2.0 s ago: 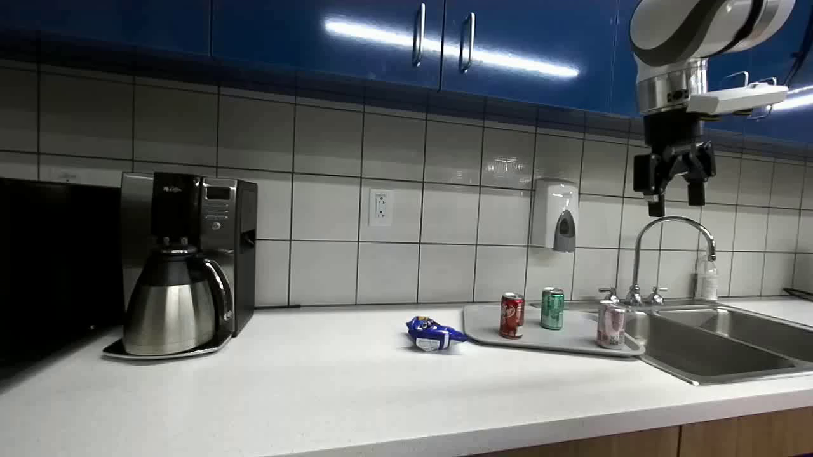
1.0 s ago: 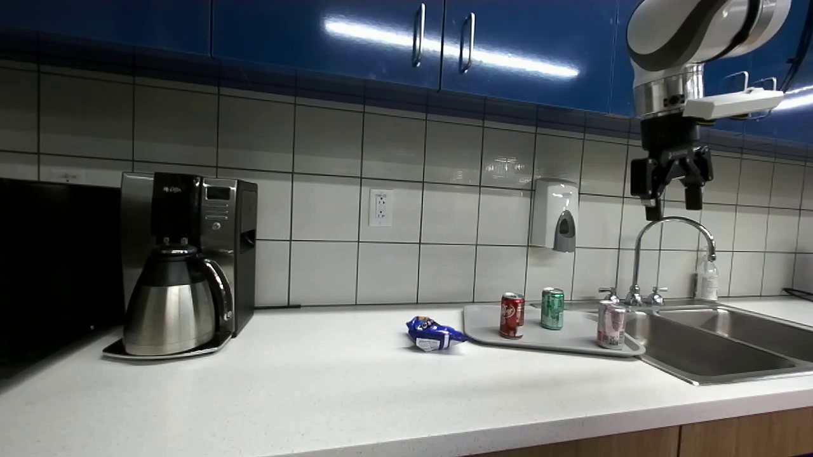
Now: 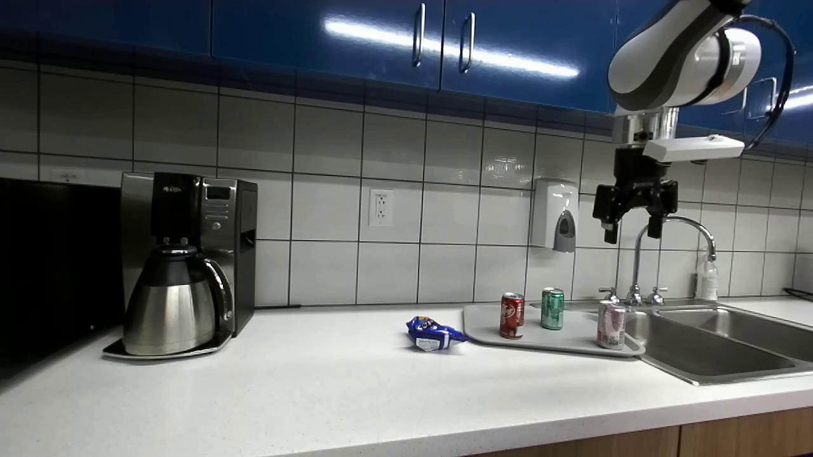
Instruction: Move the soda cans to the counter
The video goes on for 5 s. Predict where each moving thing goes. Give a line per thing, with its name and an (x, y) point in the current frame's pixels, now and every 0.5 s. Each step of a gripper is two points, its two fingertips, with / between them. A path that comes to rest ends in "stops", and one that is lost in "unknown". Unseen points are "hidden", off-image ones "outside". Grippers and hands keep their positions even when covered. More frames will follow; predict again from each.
gripper: (651, 237)/(613, 243) (626, 256)/(589, 260) (604, 276)/(566, 280) (585, 289)/(547, 292) (568, 296)/(530, 297) (556, 298)/(519, 299) (556, 298)/(519, 299) (550, 304)/(513, 305) (543, 305)/(507, 306) (537, 308)/(502, 309) (534, 308)/(499, 309)

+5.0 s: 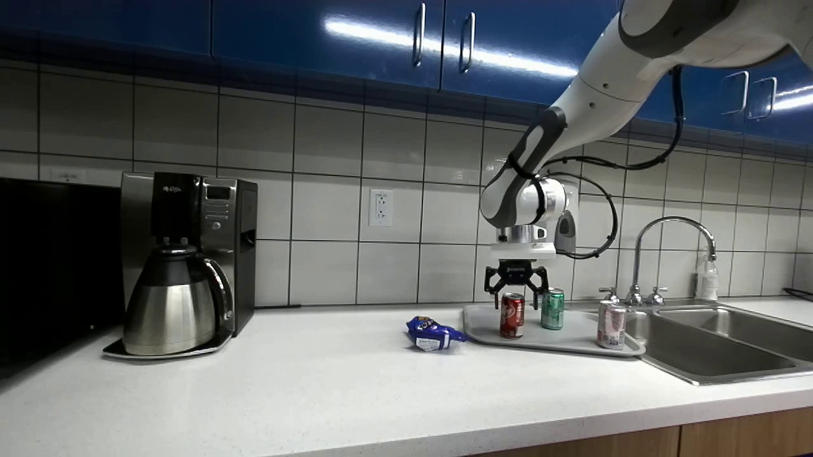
red Dr Pepper can: (512, 315) (512, 315) (512, 315) (511, 312) (510, 308) (509, 305) (514, 309) (520, 314) (521, 323) (521, 331) (522, 338)
gripper: (534, 308)/(499, 309) (533, 309)/(498, 309) (528, 311)/(499, 311) (524, 312)/(501, 313) (521, 307)/(497, 307) (522, 303)/(499, 302) (529, 305)/(504, 305) (534, 310)/(508, 310) (536, 319)/(509, 320) (536, 327)/(509, 329) (536, 332)/(509, 336)

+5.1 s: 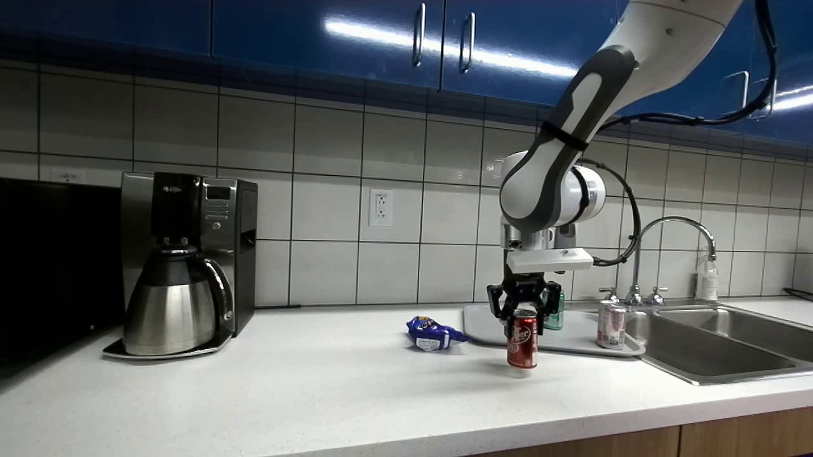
gripper: (537, 333)/(510, 337) (539, 337)/(511, 342) (542, 329)/(503, 335) (539, 310)/(500, 313) (548, 294)/(509, 296) (560, 293)/(521, 294) (562, 296)/(523, 297) (565, 299)/(524, 298) (573, 298)/(532, 296) (579, 297)/(539, 296) (582, 295)/(543, 294)

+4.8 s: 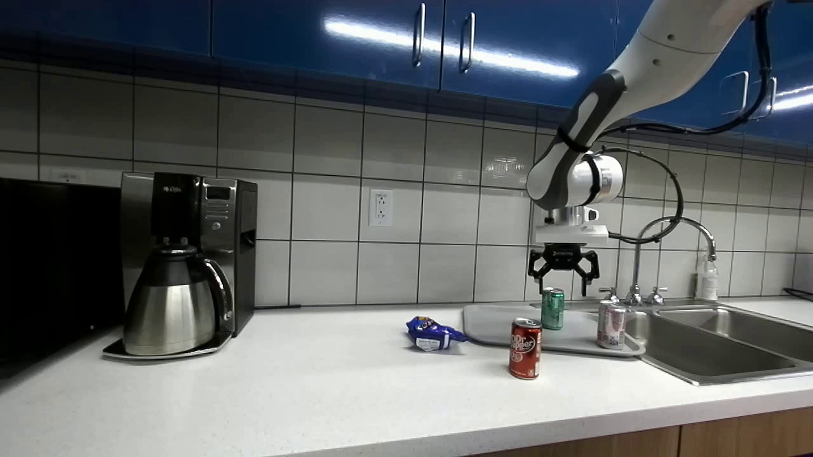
gripper: (582, 294)/(543, 293) (577, 298)/(540, 297) (574, 301)/(539, 300) (571, 303)/(536, 301) (570, 305)/(536, 303) (570, 307)/(536, 304) (569, 307)/(538, 304) (564, 308)/(542, 306) (564, 305)/(542, 303) (563, 300)/(541, 298) (559, 299)/(536, 297)

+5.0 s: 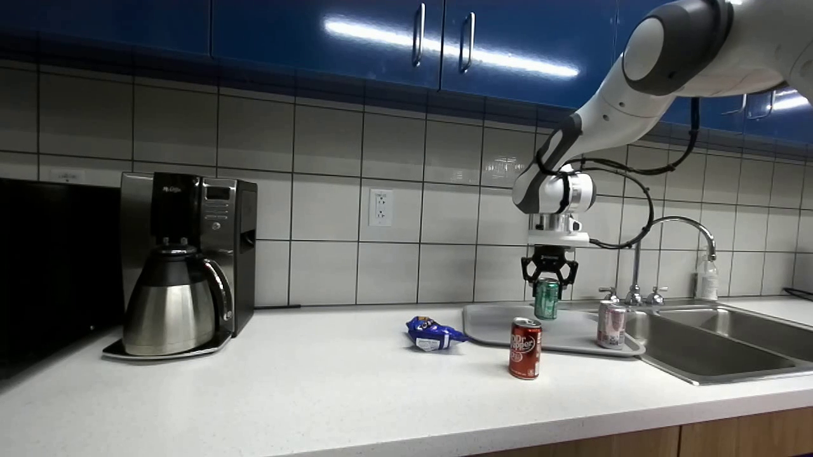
green soda can: (546, 300) (549, 301) (557, 306) (557, 311) (557, 316) (557, 321) (558, 327) (559, 333) (560, 339) stops
gripper: (559, 299)/(536, 297) (561, 299)/(537, 298) (569, 304)/(546, 305) (570, 311)/(547, 312) (568, 313)/(546, 315) (566, 318)/(545, 321) (565, 324)/(545, 327) (568, 330)/(548, 333) (569, 332)/(549, 336) (573, 327)/(544, 333) (567, 317)/(538, 323)

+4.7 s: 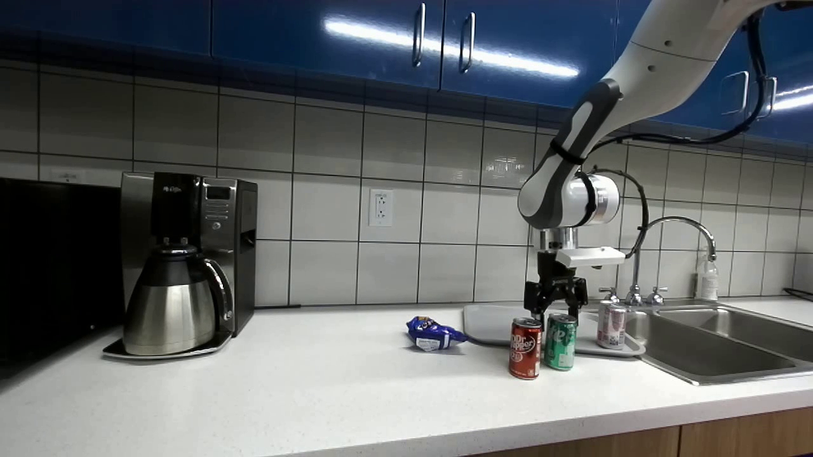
gripper: (571, 325)/(542, 331) (566, 308)/(537, 314) (569, 294)/(537, 298) (579, 292)/(544, 293) (596, 288)/(558, 288) (618, 288)/(578, 287) (639, 291)/(597, 290) (642, 298)/(600, 298) (640, 307)/(598, 307) (633, 312)/(593, 312) (630, 315)/(590, 315)

